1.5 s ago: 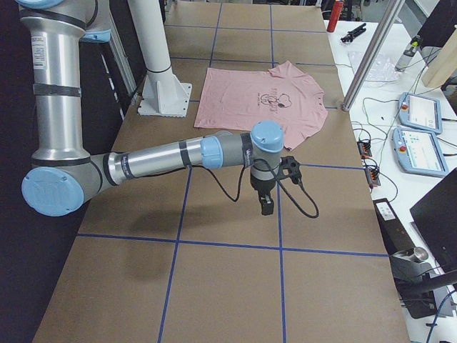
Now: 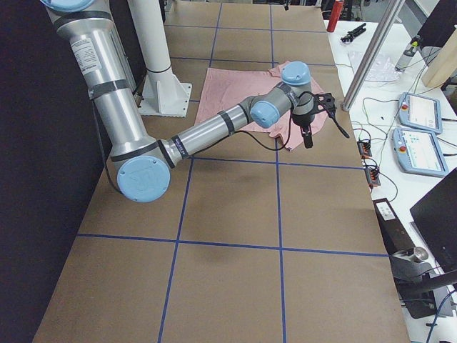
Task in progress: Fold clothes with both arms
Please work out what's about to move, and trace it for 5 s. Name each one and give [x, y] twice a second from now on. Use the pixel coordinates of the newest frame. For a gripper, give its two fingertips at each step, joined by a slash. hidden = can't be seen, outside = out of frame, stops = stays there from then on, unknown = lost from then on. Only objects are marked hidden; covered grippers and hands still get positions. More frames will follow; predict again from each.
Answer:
robot's right gripper: [306, 129]/[309, 147] [307, 121]/[308, 135] [301, 133]/[301, 143] [295, 137]/[295, 146] [293, 142]/[293, 150] [293, 145]/[293, 152] [292, 146]/[292, 153] [292, 148]/[292, 148] [294, 137]/[294, 138] [300, 112]/[300, 112] [303, 104]/[303, 104]

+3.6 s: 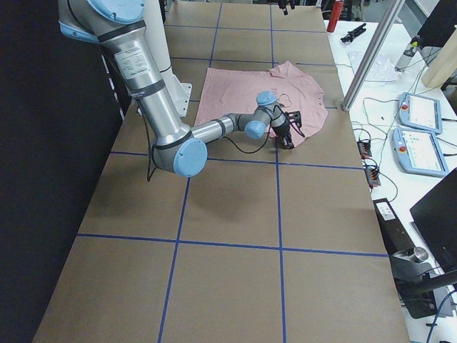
robot's left gripper: [293, 10]/[286, 16] [293, 10]/[286, 16] [293, 10]/[286, 16] [293, 10]/[286, 16] [293, 12]/[286, 18] [294, 26]/[290, 32] [294, 44]/[294, 49] [293, 55]/[293, 60] [290, 59]/[290, 64] stops
robot's right gripper: [292, 147]/[292, 147] [295, 134]/[295, 134] [301, 109]/[301, 110] [302, 104]/[302, 104] [301, 98]/[300, 102] [305, 88]/[306, 101] [308, 106]/[312, 121] [307, 108]/[312, 124] [307, 109]/[312, 125] stops

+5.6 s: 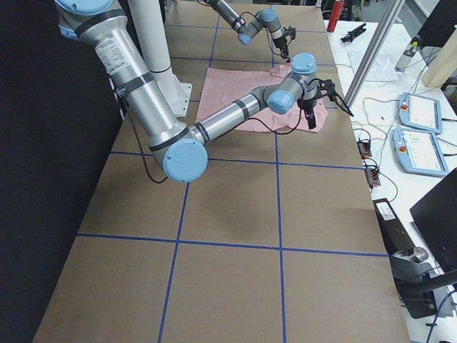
robot's left gripper: [289, 63]/[289, 63] [290, 63]/[290, 63] [292, 74]/[292, 74] [293, 74]/[293, 77] [281, 59]/[279, 67] [258, 51]/[255, 57] [236, 54]/[233, 59] [222, 60]/[221, 64] [217, 65]/[216, 69] [213, 68]/[213, 71] [211, 69]/[211, 72]
robot's right gripper: [306, 112]/[311, 128] [306, 112]/[311, 128] [306, 112]/[311, 129] [306, 111]/[311, 128] [290, 101]/[293, 117] [249, 89]/[247, 104] [218, 90]/[214, 105] [211, 97]/[207, 112] [211, 101]/[207, 116] stops

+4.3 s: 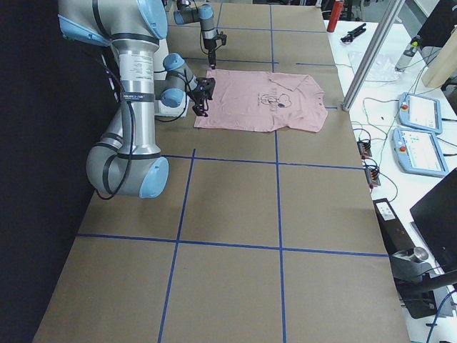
robot's right gripper: [211, 101]/[207, 116] [211, 101]/[207, 116] [211, 101]/[207, 116] [209, 103]/[205, 117] [202, 111]/[198, 122] [199, 118]/[196, 127] [198, 121]/[196, 129] [199, 123]/[196, 130] [199, 122]/[197, 129] [199, 124]/[198, 127] [200, 121]/[200, 122]

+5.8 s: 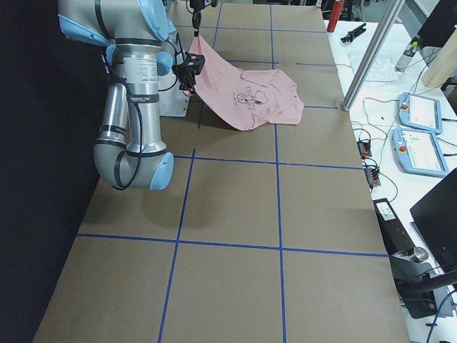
pink T-shirt: [245, 92] [252, 93] [258, 94] [264, 96] [268, 97] stops
robot's left gripper: [197, 38]/[197, 38] [212, 41]/[212, 41] [239, 41]/[239, 41] [260, 45]/[260, 45] [280, 53]/[280, 53] [286, 59]/[286, 59] [284, 51]/[281, 58] [266, 49]/[264, 55] [248, 63]/[248, 66] [244, 66]/[244, 70] [242, 69]/[242, 71]
robot's right gripper: [194, 94]/[194, 94] [212, 89]/[212, 90] [244, 95]/[244, 96] [267, 99]/[267, 99] [287, 111]/[287, 111] [294, 118]/[294, 118] [294, 108]/[294, 117] [291, 107]/[292, 120] stops

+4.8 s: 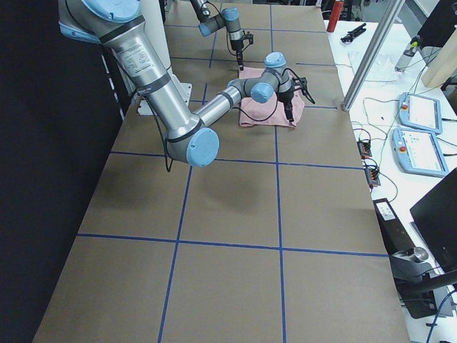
pink T-shirt: [271, 98] [270, 93] [270, 89] [274, 85] [282, 81] [290, 77] stops
robot's left gripper: [243, 68]/[243, 71] [241, 70]/[241, 70] [250, 58]/[250, 58] [289, 49]/[289, 49] [315, 48]/[314, 49] [312, 40]/[309, 47] [311, 37]/[306, 47] [309, 41]/[304, 50] stops
robot's right gripper: [291, 108]/[292, 121] [290, 109]/[291, 123] [290, 109]/[291, 122] [290, 108]/[291, 121] [289, 107]/[290, 121] [287, 103]/[287, 117] [282, 90]/[278, 101] [273, 89]/[270, 97] [267, 92]/[265, 98] stops

